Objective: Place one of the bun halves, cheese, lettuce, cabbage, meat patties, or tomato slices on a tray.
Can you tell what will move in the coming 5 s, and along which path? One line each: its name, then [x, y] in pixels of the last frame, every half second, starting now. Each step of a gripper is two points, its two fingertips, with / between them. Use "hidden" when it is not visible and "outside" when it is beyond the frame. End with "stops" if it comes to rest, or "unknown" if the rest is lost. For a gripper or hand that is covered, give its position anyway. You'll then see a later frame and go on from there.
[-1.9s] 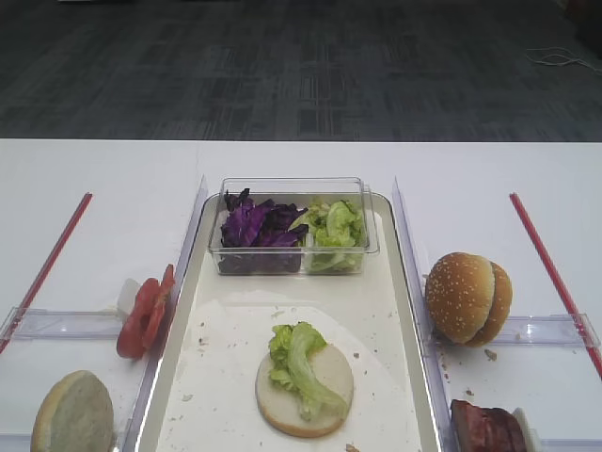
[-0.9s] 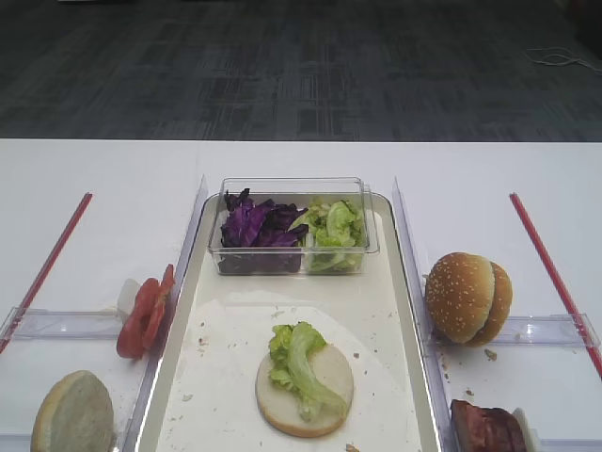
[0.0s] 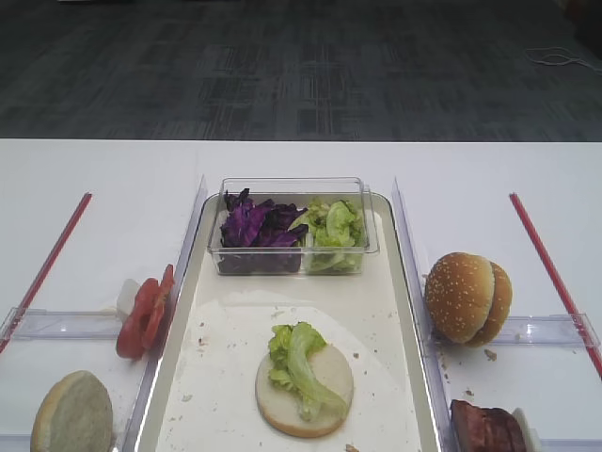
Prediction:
robot's left gripper: outside outside outside outside outside/[18, 212] outside/[37, 207] outside/[39, 207] [61, 218]/[118, 226] [102, 231]/[157, 239] [118, 254]/[170, 261] [153, 277]/[201, 286]

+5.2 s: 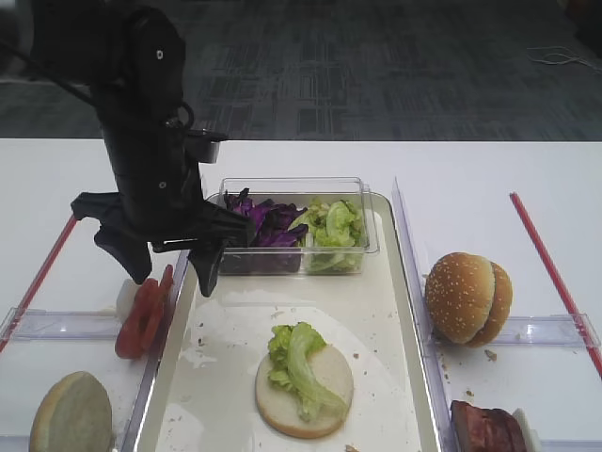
red tomato slice: [158, 307] [158, 307] [157, 307] [157, 308] [155, 308] [153, 308] [151, 309] [155, 297] [159, 285] [169, 255] [164, 232]
robot's left gripper: [161, 284]/[208, 293] [169, 300]/[212, 309] [162, 302]/[203, 312] [160, 304]/[190, 312] [160, 310]/[174, 314] [161, 311]/[165, 312] [158, 311]/[162, 312] [177, 273]/[181, 274] [178, 270]/[182, 271] [175, 248]/[178, 249] [171, 225]/[174, 226]

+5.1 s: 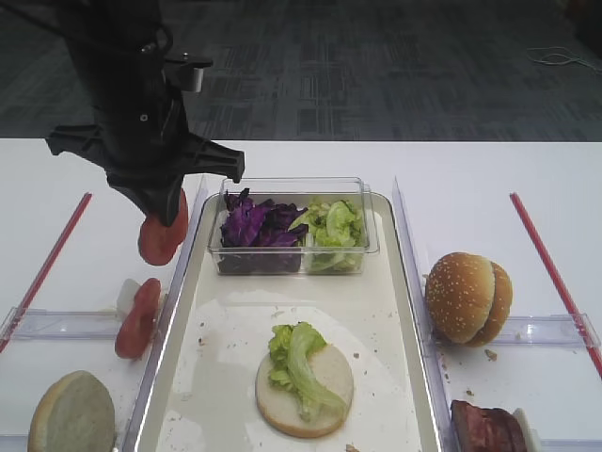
red tomato slice: [163, 227] [162, 256] [172, 299] [216, 313] [278, 348] [294, 322] [301, 336] [308, 351] [311, 359] [310, 360] [306, 365]
robot's left gripper: [172, 222]/[176, 223] [173, 254]/[176, 255] [181, 294]/[185, 294] [229, 310]/[233, 310] [291, 346]/[294, 346] [305, 315]/[308, 315] [324, 330]/[327, 330] [321, 350]/[324, 349] [321, 350]/[324, 349] [317, 354]/[321, 353] [310, 358]/[322, 356]

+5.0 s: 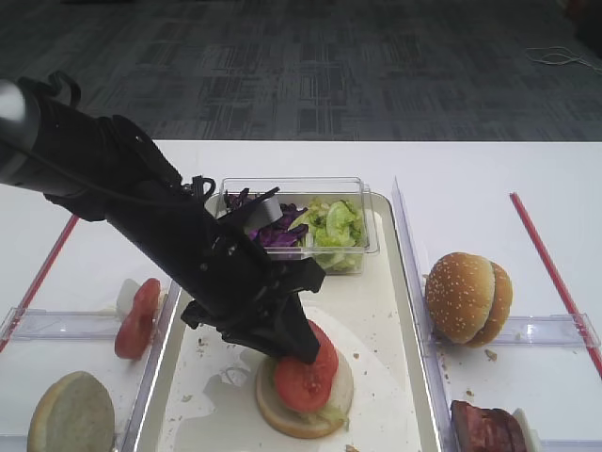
robot's left gripper: [308, 358]/[320, 356] [284, 354]/[298, 353] [272, 344]/[296, 343] [229, 308]/[259, 309] [196, 254]/[231, 259] [159, 233]/[195, 239] [105, 214]/[141, 216] [48, 204]/[85, 204] [35, 205]/[72, 205] outside/[3, 253] outside

